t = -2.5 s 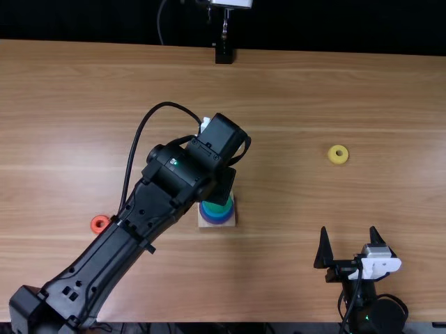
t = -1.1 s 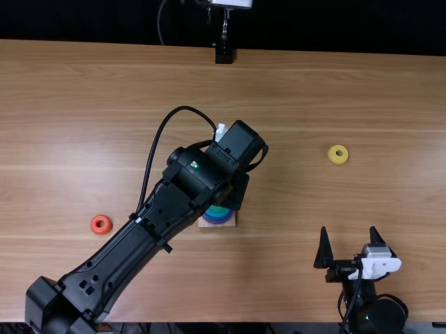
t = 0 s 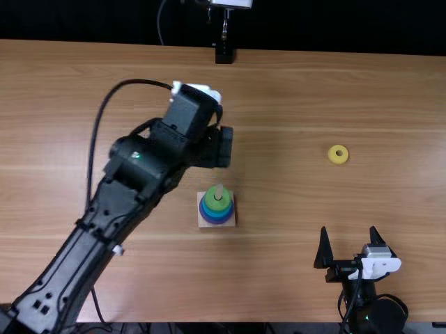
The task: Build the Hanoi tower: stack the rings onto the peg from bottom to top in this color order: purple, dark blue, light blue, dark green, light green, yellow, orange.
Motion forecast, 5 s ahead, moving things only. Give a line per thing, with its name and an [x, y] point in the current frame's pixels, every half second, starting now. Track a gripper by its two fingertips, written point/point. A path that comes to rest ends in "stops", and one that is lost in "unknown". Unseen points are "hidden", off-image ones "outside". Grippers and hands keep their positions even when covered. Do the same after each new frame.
left gripper: [178, 154]/[224, 156] [105, 152]/[152, 141] [67, 212]/[114, 204] [68, 222]/[115, 220] stops
right gripper: [323, 226]/[373, 226] [323, 226]/[373, 226] [323, 226]/[373, 226] [323, 226]/[373, 226] [323, 226]/[373, 226] [323, 226]/[373, 226] [323, 226]/[373, 226] [325, 226]/[376, 226] [339, 219]/[394, 219] [353, 165]/[412, 165] [337, 152]/[389, 153]

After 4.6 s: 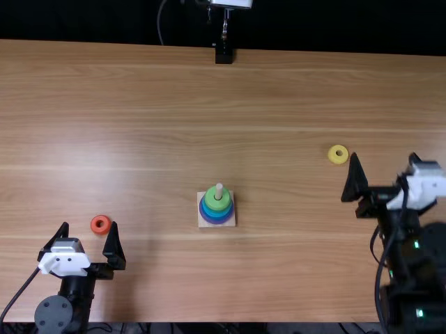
right gripper: [354, 152]/[413, 152] [333, 152]/[382, 153] [324, 154]/[367, 155] [324, 154]/[363, 155] [322, 152]/[360, 154] [321, 152]/[358, 154] [321, 154]/[357, 155] [323, 154]/[355, 156] [327, 154]/[353, 156] [330, 153]/[352, 155] [331, 157]/[351, 158]

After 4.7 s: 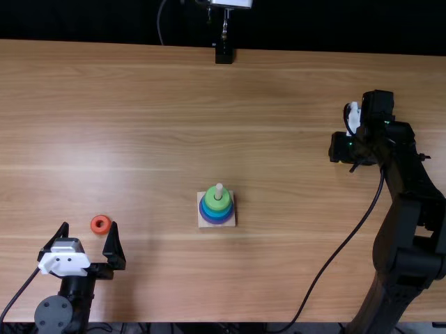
yellow ring: [341, 154] [340, 159] [324, 161] hidden hidden hidden hidden hidden hidden hidden hidden
right gripper: [331, 153]/[351, 154] [330, 158]/[350, 159] [314, 161]/[334, 160] [286, 178]/[307, 173] [252, 194]/[272, 185] [238, 194]/[258, 185] [229, 197]/[249, 186] [223, 197]/[243, 186] [218, 195]/[237, 184] [215, 195]/[233, 184] [211, 198]/[231, 186]

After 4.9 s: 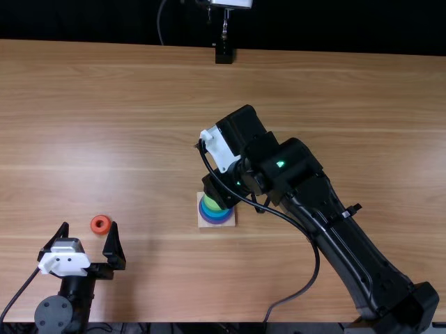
left gripper: [66, 222]/[114, 221] [66, 222]/[114, 221] [66, 222]/[114, 221] [66, 222]/[114, 221] [66, 222]/[114, 221] [66, 222]/[114, 221] [66, 222]/[114, 221] [66, 222]/[114, 221] [66, 222]/[114, 221] [54, 223]/[106, 223] [43, 222]/[99, 222]
right gripper: [212, 198]/[231, 186] [208, 198]/[235, 182] [228, 163]/[268, 148] [283, 145]/[333, 133] [316, 169]/[370, 160] [322, 202]/[375, 198] [323, 225]/[374, 225] stops

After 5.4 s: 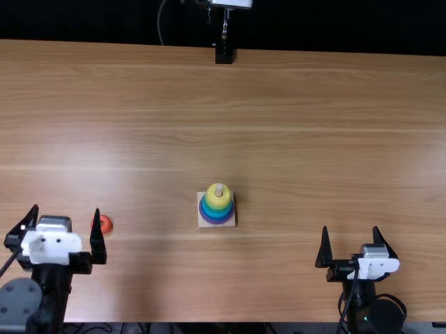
left gripper: [36, 205]/[98, 208] [36, 182]/[95, 185] [57, 199]/[107, 200] [78, 217]/[120, 217] [81, 219]/[121, 219] [83, 221]/[122, 222] [86, 223]/[124, 225] [89, 221]/[126, 223] [91, 221]/[127, 223] [92, 221]/[124, 223] [92, 222]/[117, 224]

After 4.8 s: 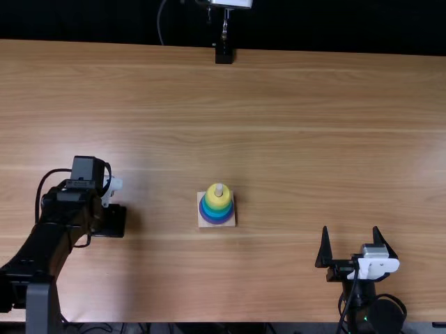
left gripper: [92, 223]/[119, 225] [93, 222]/[113, 224] [100, 197]/[121, 199] [144, 187]/[165, 191] [180, 182]/[202, 187] [201, 183]/[222, 188] [209, 185]/[230, 190] [210, 185]/[231, 191] [209, 187]/[230, 192] [182, 158]/[220, 160] [137, 174]/[182, 175]

